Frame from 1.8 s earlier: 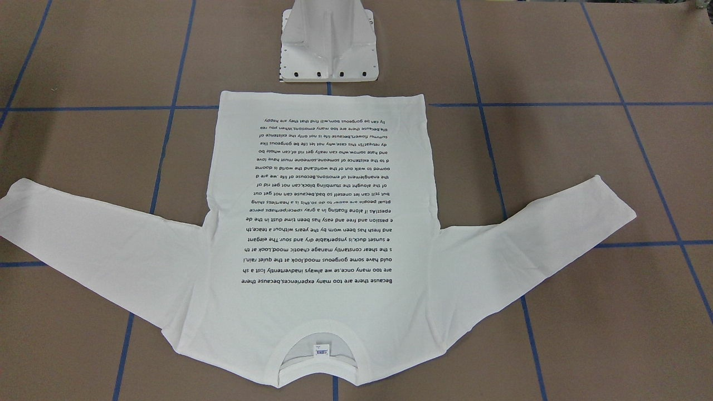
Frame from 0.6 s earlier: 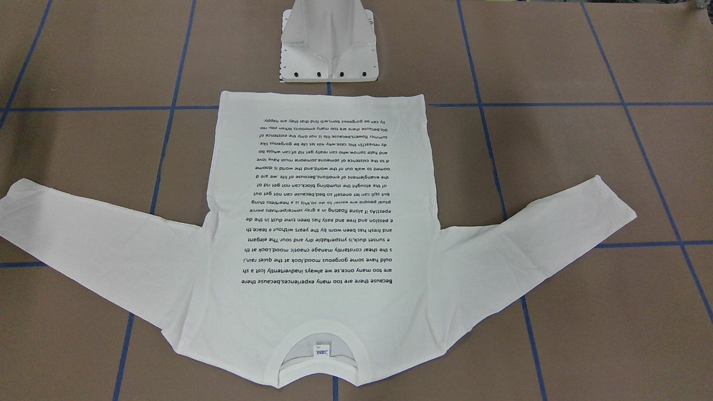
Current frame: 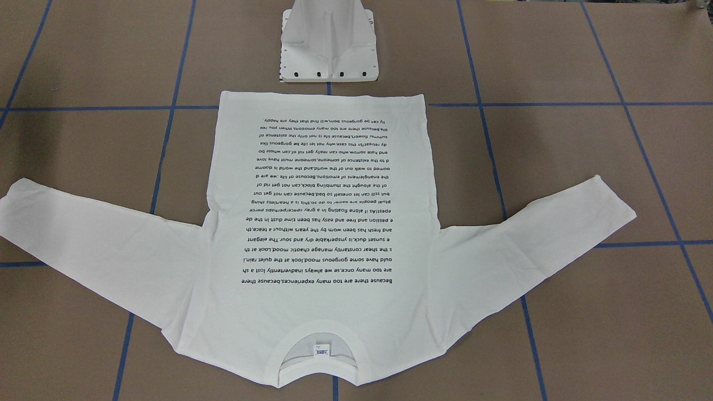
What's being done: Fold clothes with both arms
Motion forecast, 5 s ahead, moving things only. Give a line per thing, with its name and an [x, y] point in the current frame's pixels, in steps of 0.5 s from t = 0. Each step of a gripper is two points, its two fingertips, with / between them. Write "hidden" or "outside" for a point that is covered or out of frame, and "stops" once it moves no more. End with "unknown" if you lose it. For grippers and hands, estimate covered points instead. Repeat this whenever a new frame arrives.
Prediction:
white long-sleeve printed shirt: [321, 243] [321, 243] [321, 243] [321, 243] [321, 243] [321, 243] [321, 243] [322, 243] [330, 244] [339, 245] [344, 245]
robot's right gripper: outside outside [9, 212]/outside [15, 211]/outside [11, 211]/outside [6, 214]/outside [8, 216]/[7, 216] [41, 196]/[40, 196] [127, 195]/[126, 195] [241, 195]/[240, 195] [340, 190]/[339, 190]

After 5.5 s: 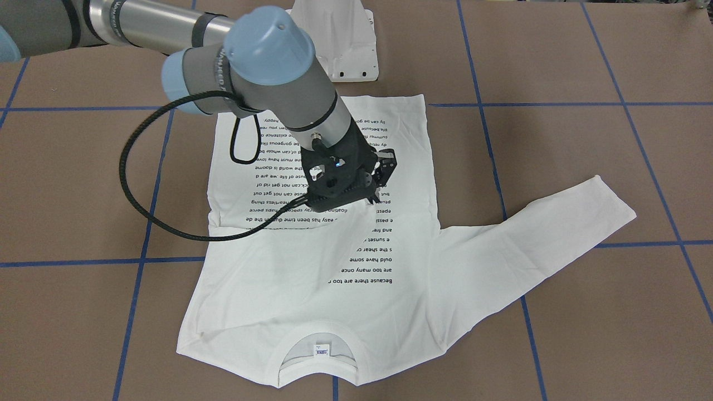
robot's left gripper: outside outside outside outside outside [703, 166]/[667, 167] [650, 167]/[617, 171] [640, 184]/[608, 188] [637, 199]/[604, 204] stops
robot's right gripper: [370, 198]/[369, 198] [408, 210]/[407, 210] [426, 220]/[426, 221] [453, 210]/[427, 220] [456, 199]/[412, 214] [379, 195]/[331, 200] [255, 196]/[205, 200] [146, 194]/[89, 200] [111, 179]/[53, 187] stops

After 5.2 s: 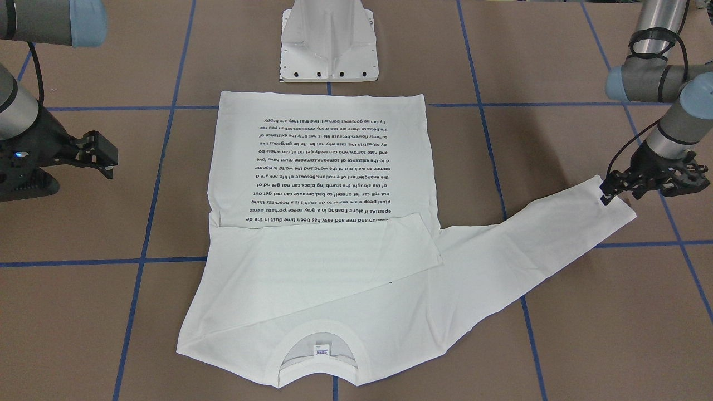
white long-sleeve printed shirt: [349, 244] [349, 244] [349, 244] [348, 244] [348, 244] [344, 244] [337, 244] [325, 241] stops
robot's left gripper: [633, 198]/[603, 203] [630, 198]/[602, 202] [623, 200]/[605, 203] [615, 201]/[607, 202] [600, 198]/[600, 198] [561, 197]/[560, 197] [480, 196]/[479, 196] [362, 185]/[361, 185] [304, 192]/[303, 192] [278, 200]/[277, 200] [263, 203]/[262, 203]
robot's right gripper: [109, 175]/[51, 183] [109, 175]/[51, 183] [110, 175]/[52, 183] [110, 175]/[51, 183] [107, 174]/[49, 182] [92, 158]/[34, 164] [75, 149]/[19, 154] [61, 151]/[7, 155] [58, 152]/[4, 156] [57, 156]/[3, 159] [59, 161]/[5, 163]

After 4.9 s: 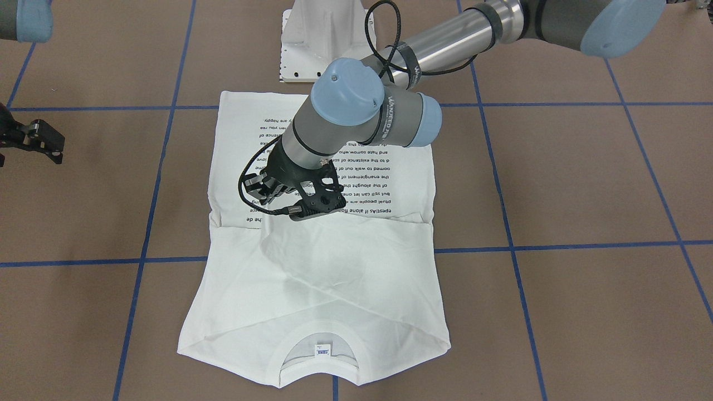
robot's left gripper: [265, 201]/[263, 201] [258, 208]/[257, 208] [251, 196]/[232, 197] [268, 192]/[228, 192] [313, 183]/[273, 182] [387, 164]/[348, 160] [450, 149]/[411, 147] [470, 145]/[432, 143] [468, 143]/[430, 142] [465, 143]/[426, 141] [461, 142]/[423, 139]
robot's right gripper: [58, 160]/[5, 163] [60, 162]/[7, 165] [63, 165]/[10, 168] [72, 168]/[19, 172] [137, 161]/[92, 164] [196, 131]/[155, 132] [236, 108]/[199, 108] [249, 93]/[214, 92] [248, 93]/[213, 92] [246, 93]/[212, 92] [239, 91]/[205, 91]

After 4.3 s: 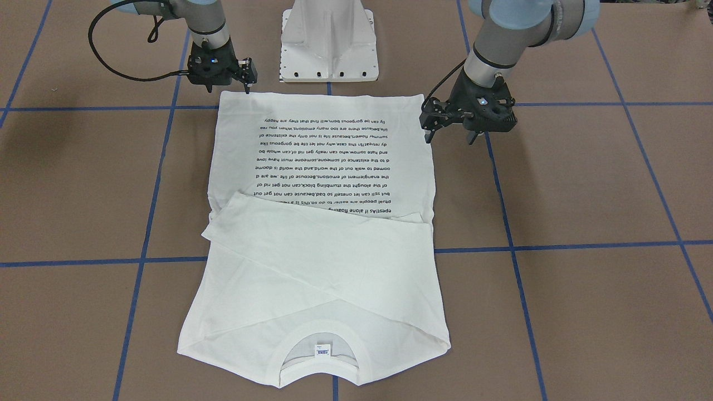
robot's left gripper: [466, 143]/[428, 141] [462, 142]/[424, 140] [459, 141]/[421, 138] [459, 141]/[420, 138] [458, 140]/[420, 138] [456, 140]/[418, 138] [455, 140]/[417, 138] [441, 128]/[405, 128] [412, 100]/[379, 102] [413, 95]/[381, 98] [427, 98]/[397, 103]
robot's right gripper: [247, 93]/[213, 92] [240, 91]/[206, 91] [239, 94]/[207, 94] [239, 97]/[214, 96] [236, 97]/[217, 97] [235, 97]/[218, 97] [228, 98]/[226, 98] [232, 96]/[231, 96] [237, 94]/[236, 94] stops

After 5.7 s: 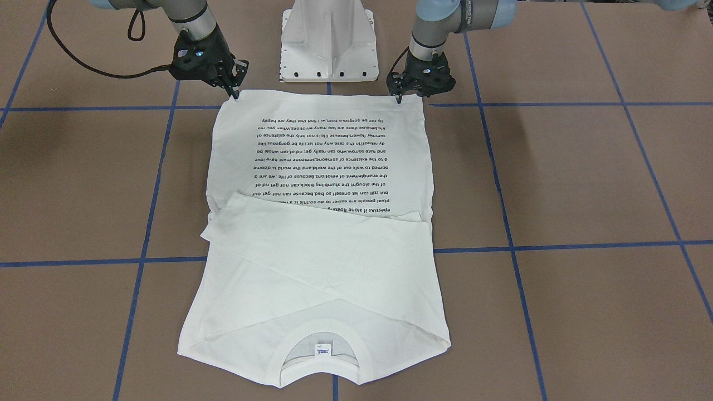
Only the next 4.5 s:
white long-sleeve printed shirt: [320, 238] [320, 238] [320, 238] [320, 238] [320, 237] [321, 236] [321, 228] [326, 202] [328, 181] [330, 166]
robot's left gripper: [425, 96]/[398, 102] [426, 100]/[401, 105] [424, 102]/[403, 106] [417, 102]/[406, 104] [412, 100]/[409, 101] [409, 96]/[408, 96] [408, 75]/[407, 75] [417, 46]/[415, 46] [424, 19]/[422, 19] [420, 19]/[418, 18]
robot's right gripper: [237, 98]/[235, 98] [236, 99]/[235, 99] [235, 100]/[234, 100] [234, 101]/[233, 101] [234, 101]/[233, 101] [232, 103]/[231, 103] [230, 89]/[228, 89] [216, 55]/[215, 55] [206, 34]/[205, 34] [209, 42]/[208, 43]

